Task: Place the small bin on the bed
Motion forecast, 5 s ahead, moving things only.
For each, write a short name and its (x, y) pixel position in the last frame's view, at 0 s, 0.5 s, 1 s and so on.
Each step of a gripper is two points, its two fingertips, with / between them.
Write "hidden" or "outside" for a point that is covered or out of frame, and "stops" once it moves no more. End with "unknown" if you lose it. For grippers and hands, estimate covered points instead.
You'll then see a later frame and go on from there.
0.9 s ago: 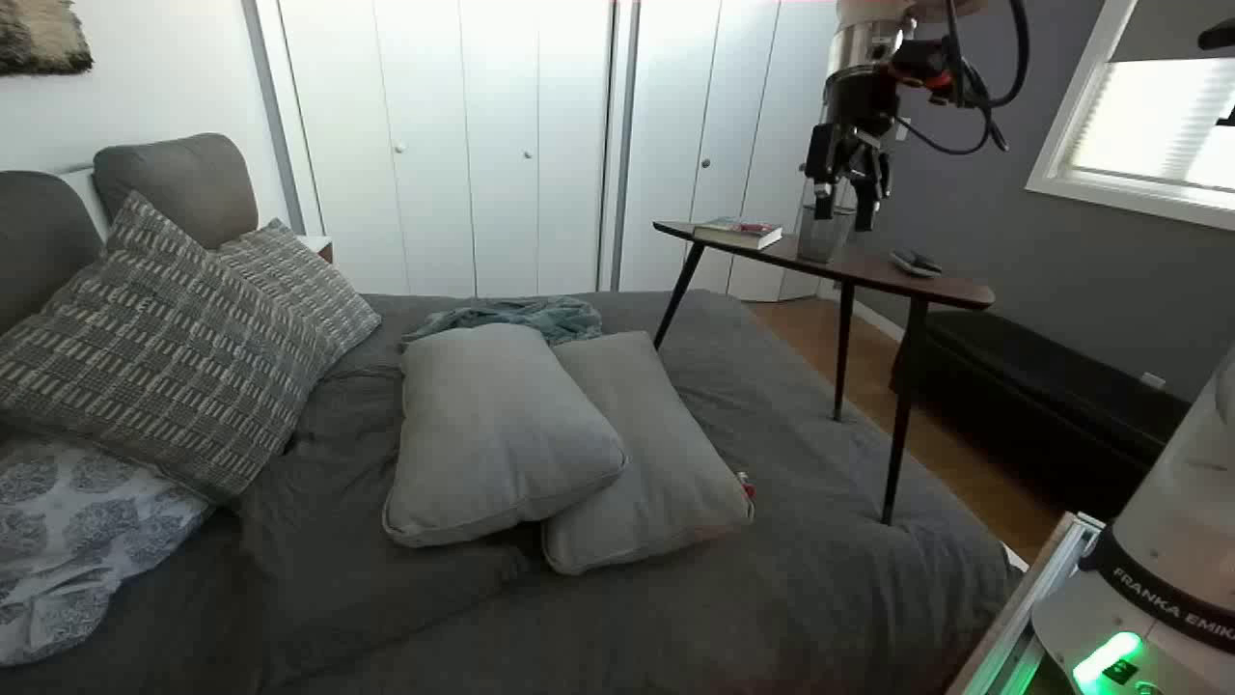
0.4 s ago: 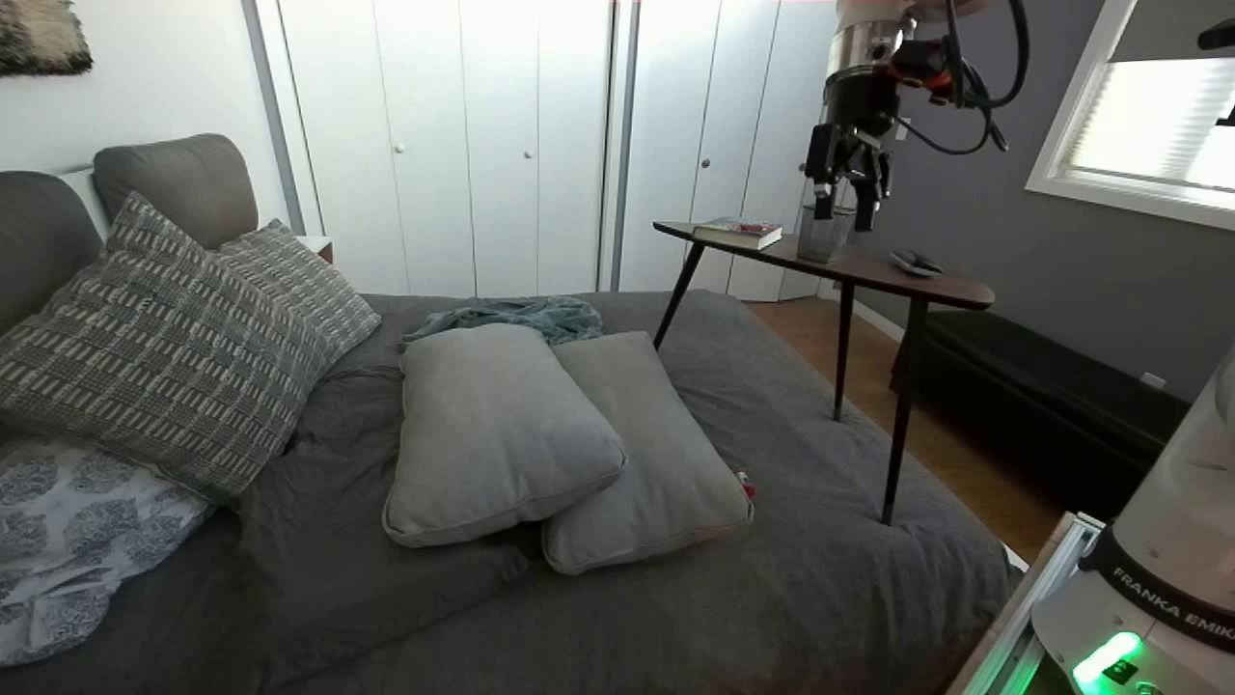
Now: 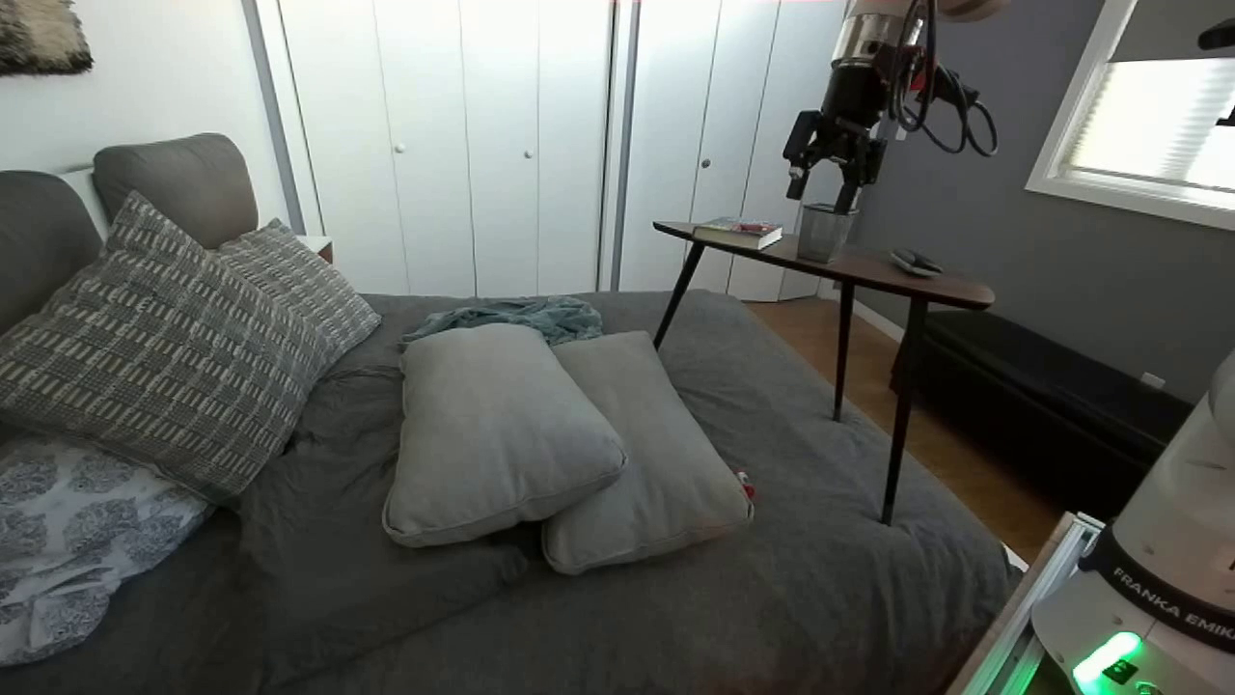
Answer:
small wire mesh bin: (824, 234) (824, 234) (824, 234) (824, 234) (824, 234) (824, 234) (823, 234) (818, 228) (798, 215) (774, 248) (761, 259)
gripper: (841, 212)/(797, 200) (873, 179)/(826, 161) (896, 163)/(849, 141) (879, 178)/(836, 153) (885, 200)/(851, 175) (881, 218)/(848, 195) (866, 231)/(847, 221) (852, 216)/(850, 214) (825, 186)/(823, 184) (792, 206)/(789, 205) (791, 243)/(788, 242)

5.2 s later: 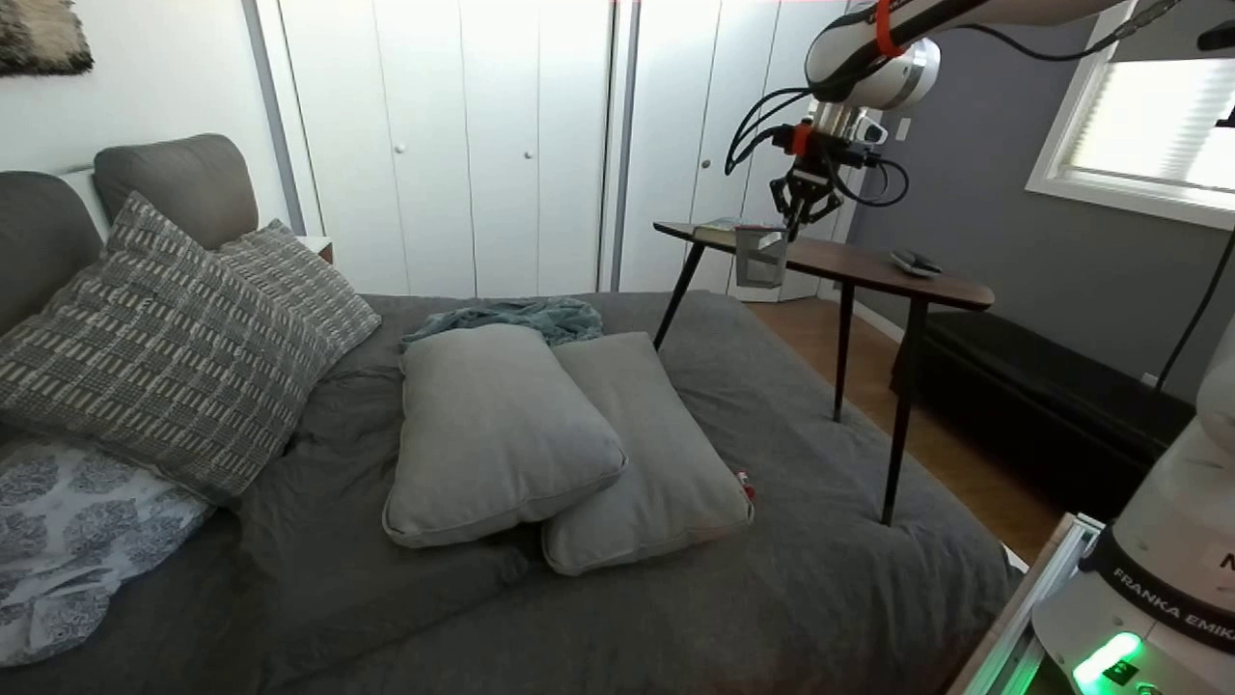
small wire mesh bin: (760, 257) (724, 320) (724, 349) (727, 375) (743, 392) (739, 413) (723, 416) (721, 422) (719, 429) (717, 437) (716, 444)
gripper: (792, 240)/(789, 239) (749, 306)/(747, 305) (746, 365)/(744, 364) (743, 366)/(742, 365) (755, 387)/(754, 386) (749, 411)/(748, 409) (733, 413)/(733, 412) (734, 420)/(734, 418) (731, 421)/(729, 416) (725, 416)/(715, 399) (693, 379)/(670, 355)

